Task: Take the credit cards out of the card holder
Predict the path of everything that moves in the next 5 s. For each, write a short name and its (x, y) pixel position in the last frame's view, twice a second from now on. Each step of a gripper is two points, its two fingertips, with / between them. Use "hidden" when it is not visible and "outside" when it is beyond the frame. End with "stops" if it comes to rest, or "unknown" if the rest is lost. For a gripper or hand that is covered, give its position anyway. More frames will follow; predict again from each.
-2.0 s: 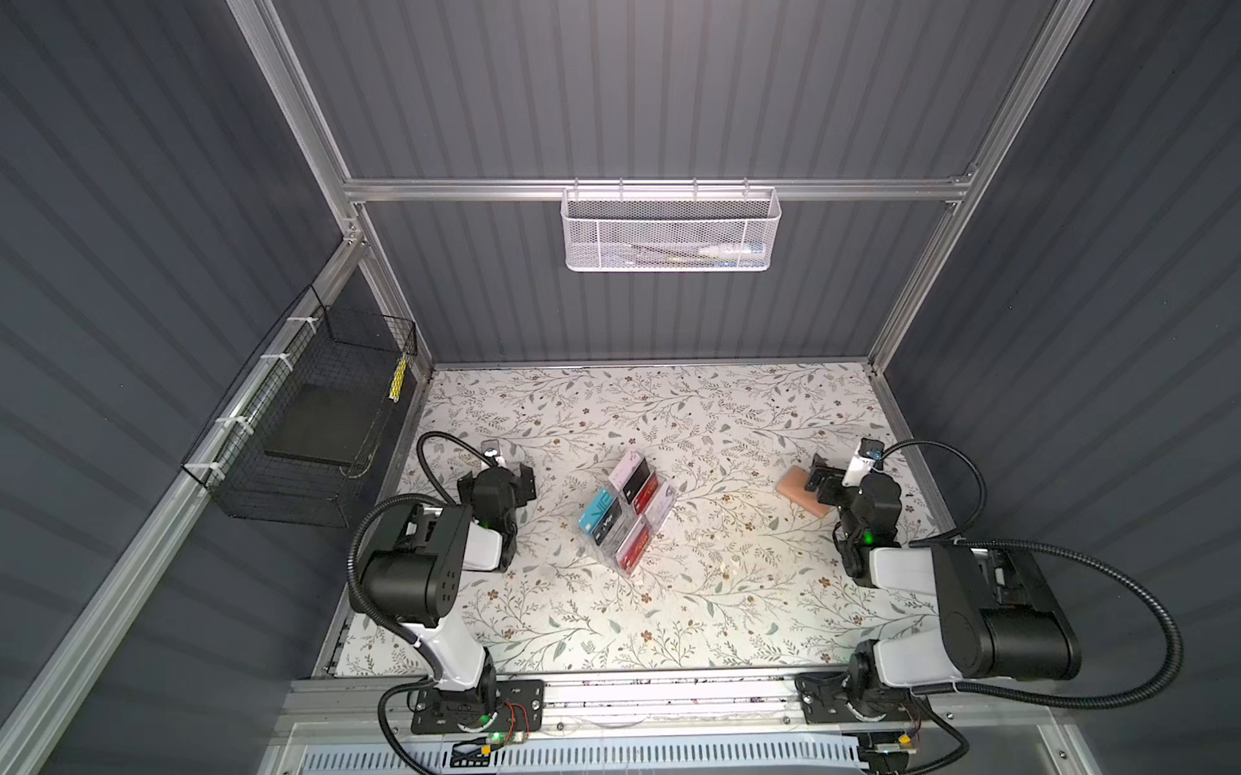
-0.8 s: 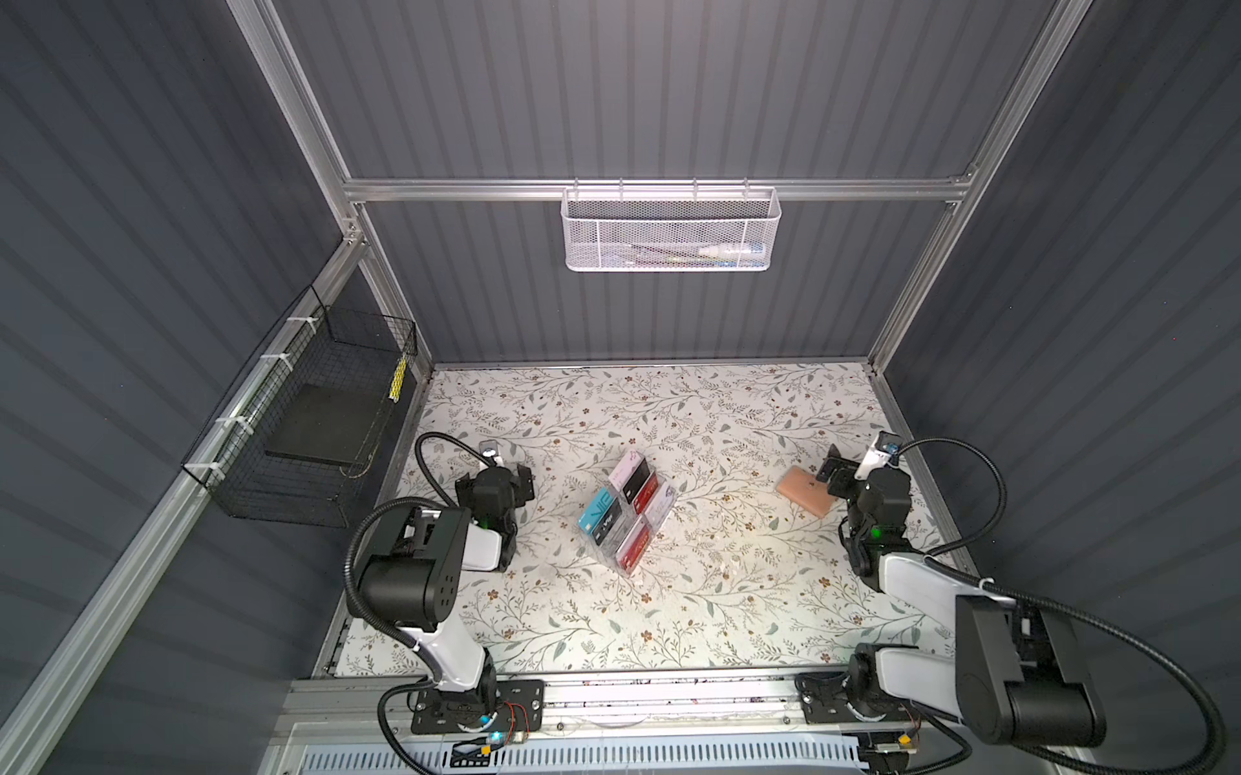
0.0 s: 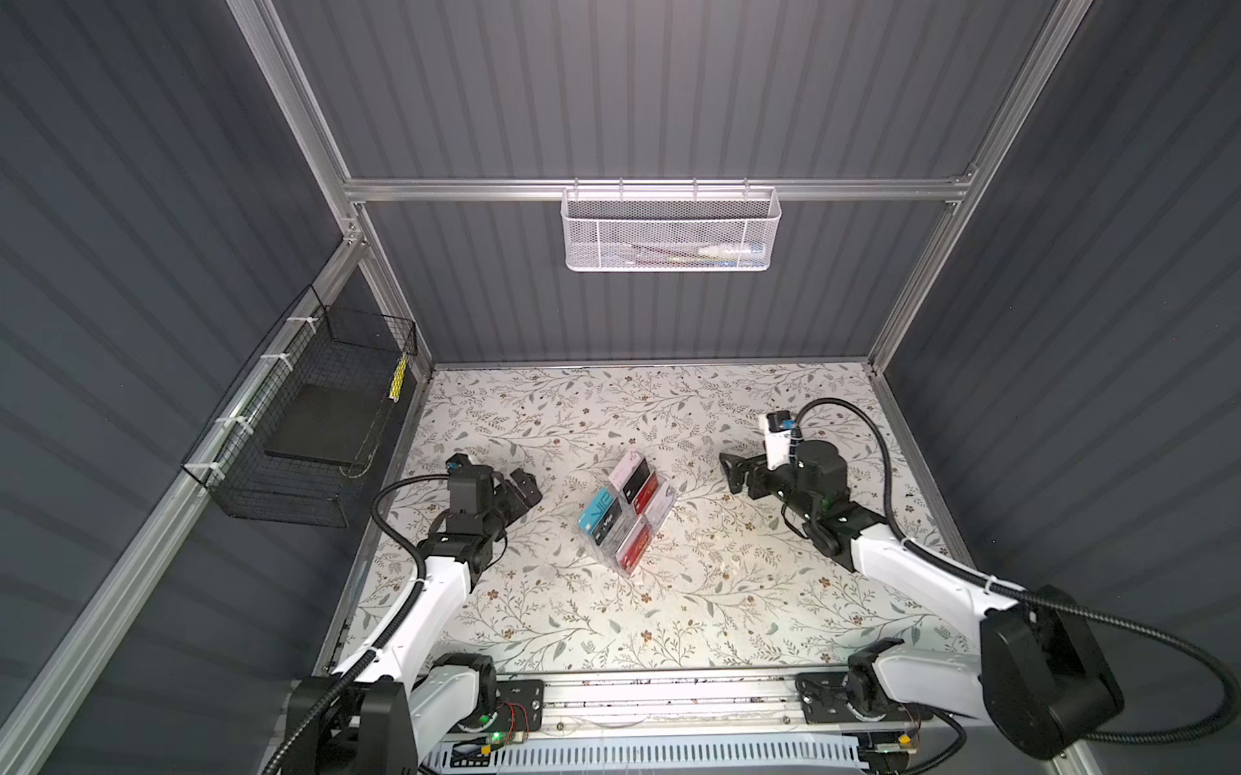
clear acrylic card rack with colorful cards: (626, 512) (626, 512) (626, 511) (625, 503) (639, 484) (648, 479) (648, 478) (654, 471) (659, 463) stops
robot's left gripper: (494, 507)/(531, 479) (530, 548)/(558, 517) (539, 542)/(564, 512) (540, 540)/(565, 511) (546, 539)/(571, 511) (580, 536)/(606, 511) (609, 512)/(636, 490) (615, 490)/(642, 468) (620, 479)/(648, 458) stops
robot's right gripper: (721, 456)/(763, 444) (658, 499)/(693, 473) (651, 483)/(689, 462) (651, 466)/(692, 448) (676, 451)/(719, 443) (686, 457)/(731, 451) (680, 461)/(721, 456) (670, 460)/(707, 456) (669, 464)/(705, 463) (693, 447)/(732, 448) (685, 458)/(720, 462)

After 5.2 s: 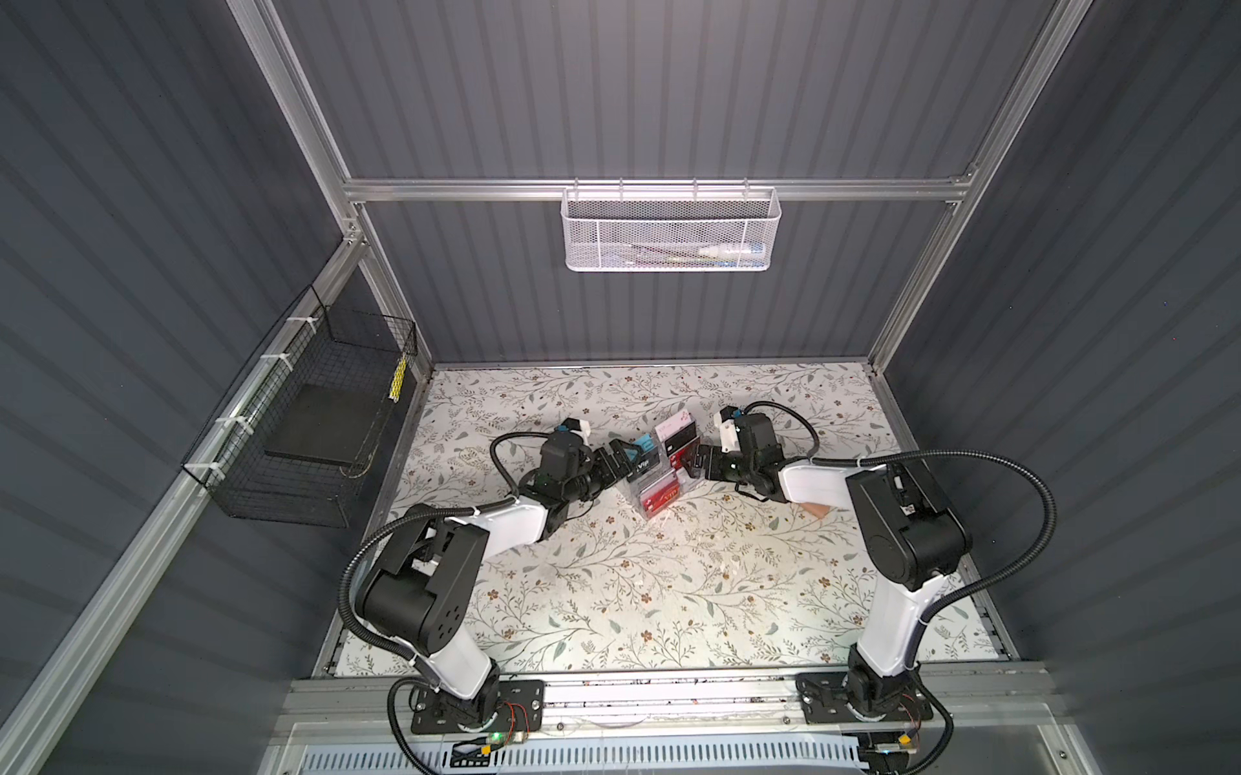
robot's left gripper: (614, 471)/(642, 450) (601, 480)/(630, 457) (613, 485)/(637, 461) (617, 483)/(640, 459) (620, 464)/(643, 440) (620, 452)/(645, 429) (609, 444)/(637, 423) (591, 483)/(620, 462) (595, 498)/(621, 476) (602, 498)/(628, 477) (620, 480)/(645, 458)
robot's right gripper: (680, 459)/(715, 463) (682, 461)/(719, 464) (677, 448)/(712, 449) (675, 454)/(708, 456) (681, 463)/(715, 467) (679, 469)/(713, 475) (676, 479)/(713, 481) (680, 498)/(722, 494) (678, 481)/(721, 476) (679, 463)/(722, 460) (679, 461)/(722, 458)

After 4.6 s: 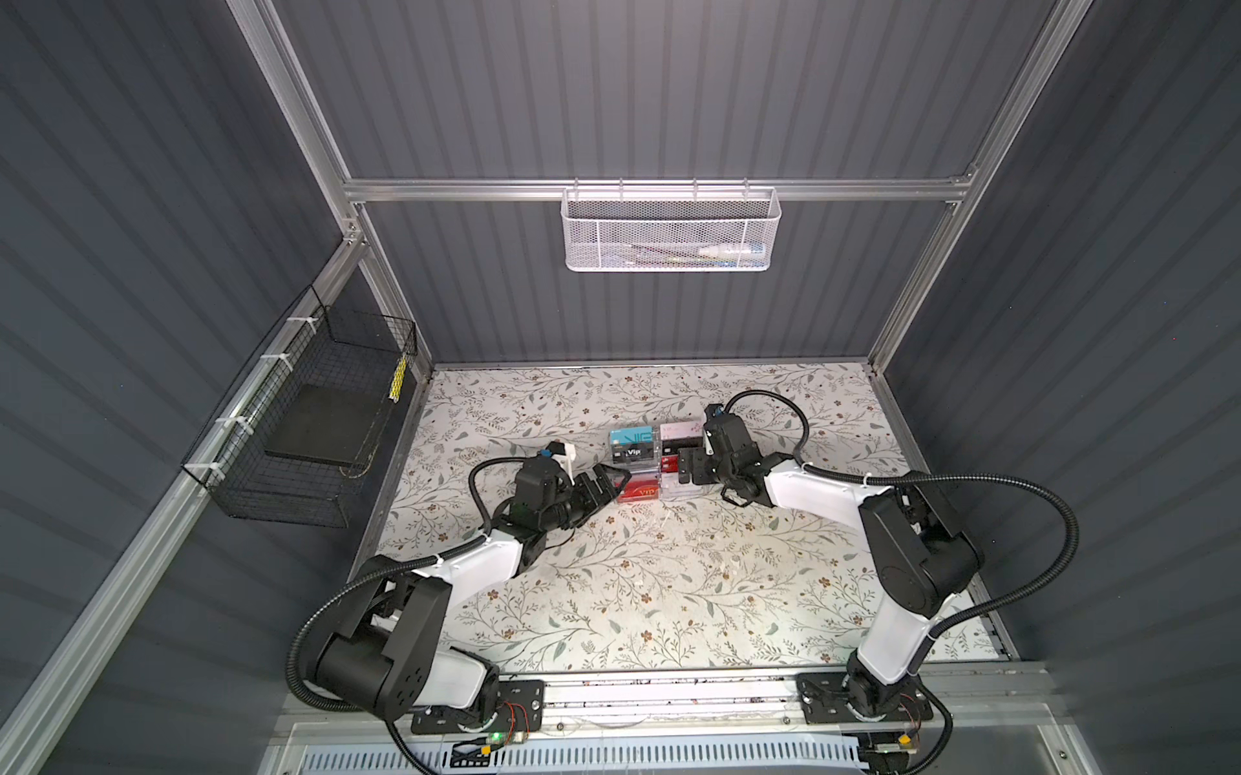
tan leather card holder: (807, 490) (807, 490) (807, 490) hidden hidden (807, 490) (807, 490) (807, 490) (799, 506) (799, 513) (783, 517)
robot's left gripper: (605, 496)/(631, 475) (624, 477)/(649, 455) (635, 476)/(658, 453) (638, 467)/(662, 444) (635, 461)/(663, 442) (674, 485)/(708, 478) (668, 504)/(704, 497) (664, 502)/(700, 496) (662, 506)/(698, 499) (659, 513)/(695, 506) (652, 510)/(688, 503)
robot's right gripper: (678, 460)/(721, 457) (683, 465)/(726, 462) (696, 481)/(739, 478) (701, 492)/(744, 490) (733, 474)/(779, 482) (817, 472)/(857, 502) (798, 430)/(838, 452) (782, 454)/(820, 475) (770, 470)/(810, 488) (768, 491)/(812, 507) (750, 505)/(797, 514)

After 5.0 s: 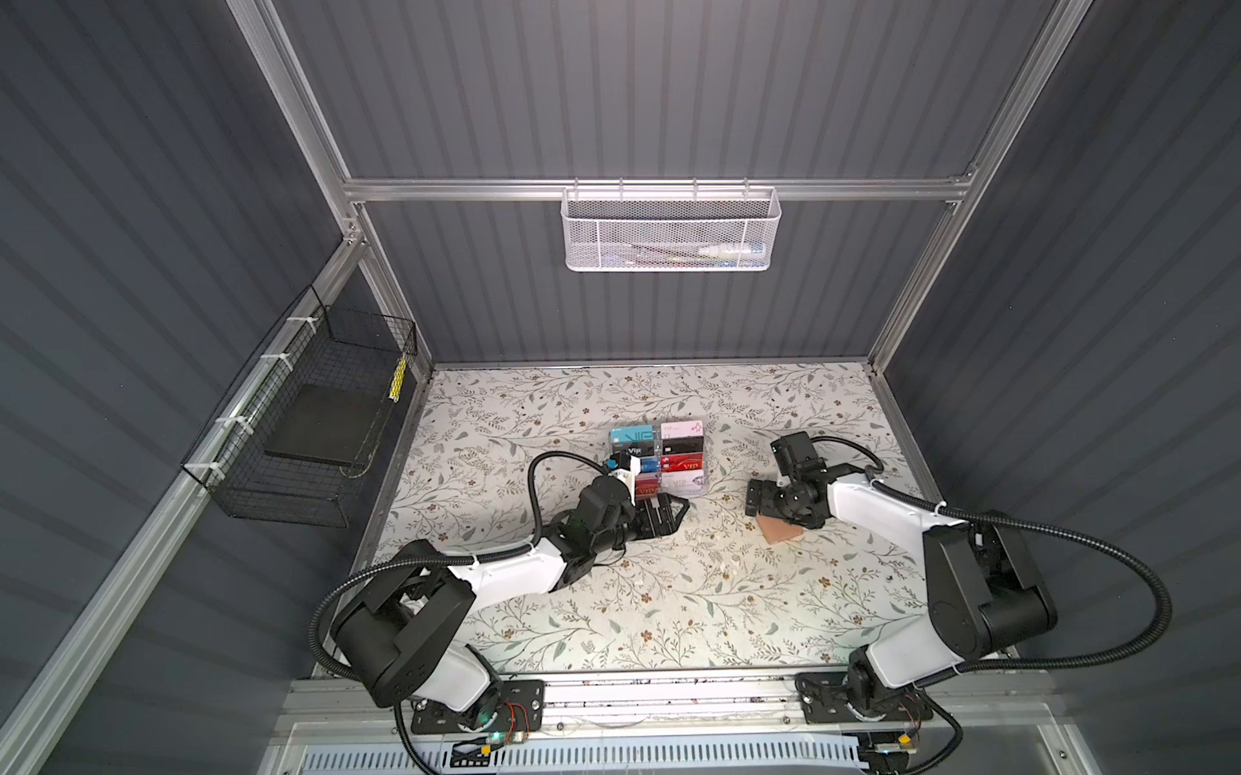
tan leather card holder: (781, 517) (734, 513) (719, 513) (712, 513) (703, 514) (696, 516) (692, 518) (688, 521) (682, 523) (681, 519) (682, 513)
robot's left gripper: (651, 511)/(688, 504) (623, 521)/(658, 510) (622, 523)/(658, 512) (626, 523)/(661, 512) (637, 518)/(672, 507) (648, 516)/(683, 506) stops
robot's right gripper: (748, 505)/(795, 514) (702, 509)/(746, 513) (706, 511)/(747, 519) (707, 513)/(737, 520) (708, 516)/(726, 521) (709, 520)/(718, 523) (706, 521)/(707, 521) (702, 528)/(703, 529) (696, 523)/(697, 523) (693, 517)/(694, 518) (693, 510)/(694, 511)

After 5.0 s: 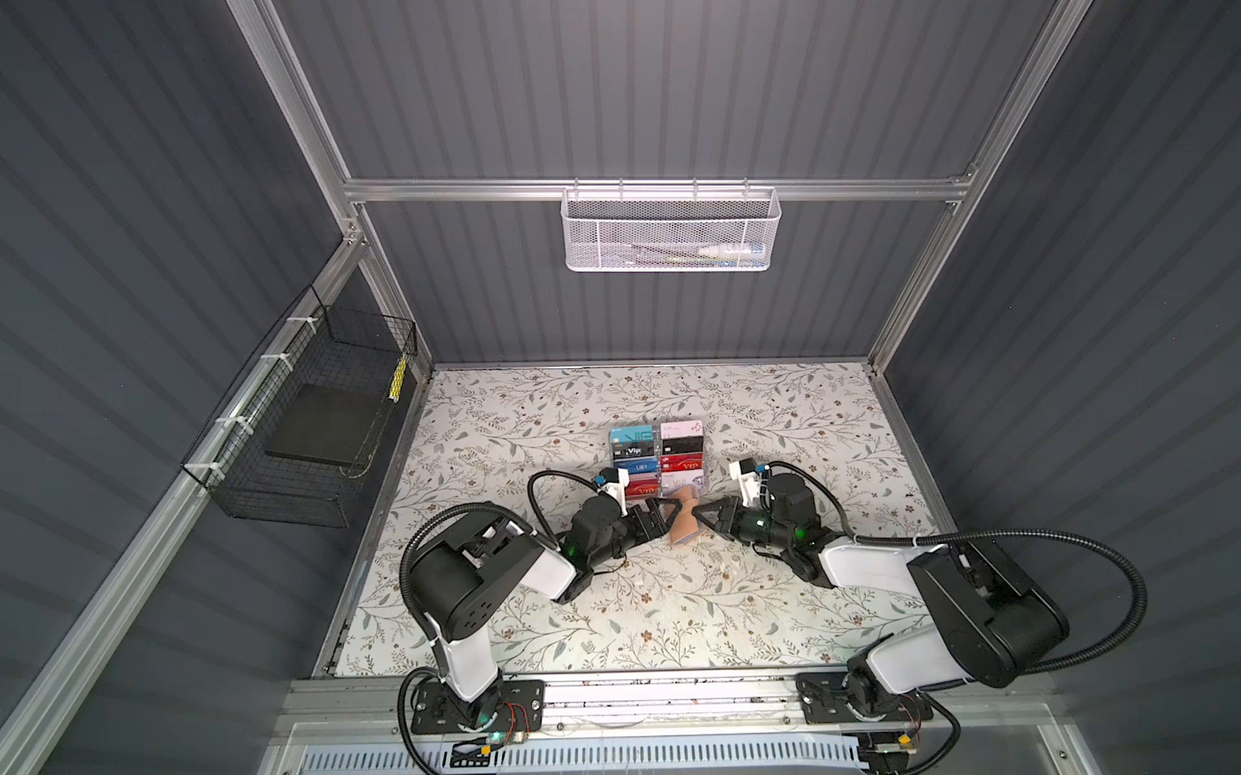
tan leather card holder: (683, 513) (679, 501) (675, 488) (671, 485) stops
robot's left gripper: (654, 515)/(680, 504) (655, 507)/(677, 495) (662, 495)/(678, 482) (665, 490)/(680, 478) (662, 486)/(676, 475) (665, 482)/(675, 475) (665, 482)/(672, 478) (668, 485)/(671, 483) (674, 475)/(680, 475) (671, 489)/(677, 490) (668, 486)/(675, 487)
robot's right gripper: (693, 511)/(694, 512) (688, 489)/(689, 489) (685, 485)/(686, 486) (683, 482)/(683, 483) (681, 482)/(681, 483) (683, 482)/(683, 483) (683, 482)/(684, 482) (690, 481)/(693, 482) (688, 468)/(719, 473) (684, 470)/(720, 476) (677, 477)/(703, 482)

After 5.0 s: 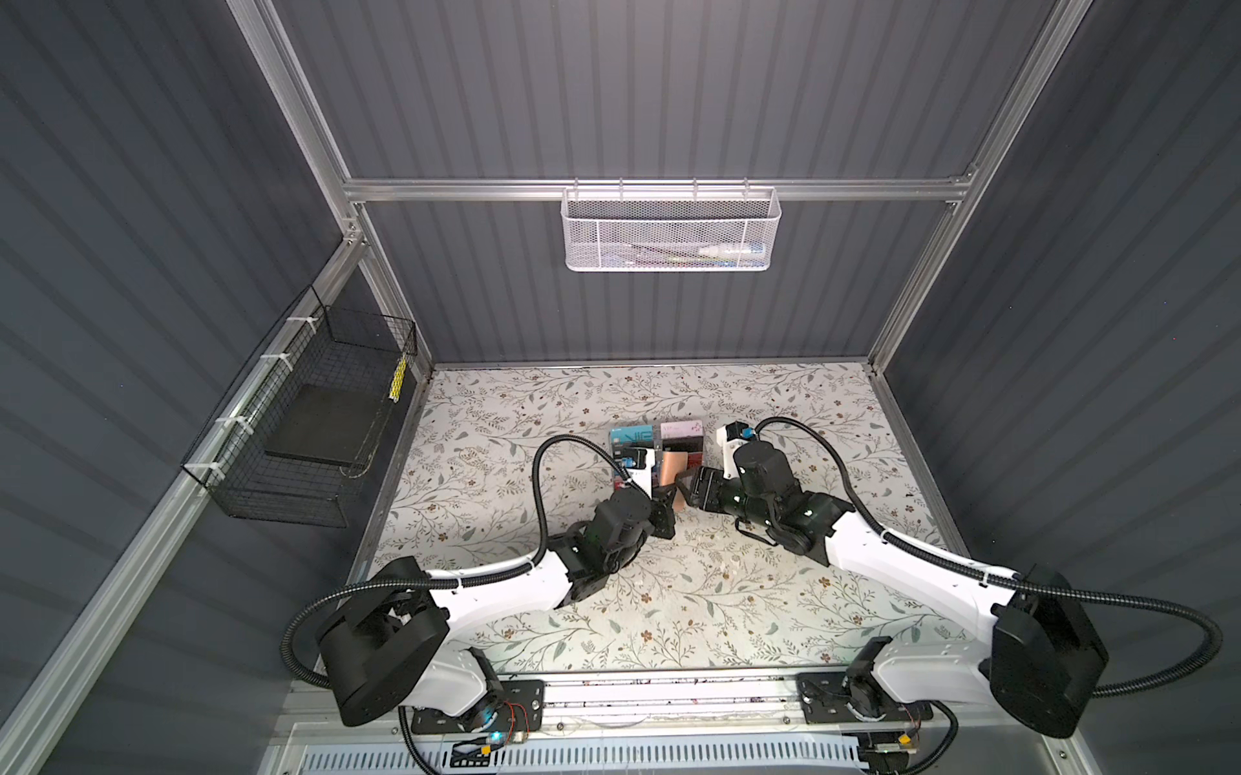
tan leather card holder: (671, 479) (667, 480) (666, 482) (663, 482) (663, 482) (663, 476) (667, 470) (668, 460) (671, 453) (674, 449) (676, 443)
robot's left gripper: (668, 486)/(675, 487) (665, 487)/(672, 488) (663, 489)/(670, 490) (658, 489)/(665, 490) (657, 488)/(664, 489) (659, 481)/(665, 481) (663, 470)/(668, 469) (662, 455)/(665, 453) (670, 458)/(672, 456) (673, 455)/(674, 454) (676, 449)/(677, 448)
robot's right gripper: (677, 477)/(703, 482) (676, 478)/(691, 481) (678, 478)/(680, 478) (680, 479)/(682, 479) (692, 482)/(694, 483) (697, 483)/(706, 484) (689, 475)/(700, 477) (690, 466)/(702, 469) (693, 458)/(703, 462) (690, 450)/(698, 454) (690, 445)/(693, 446)

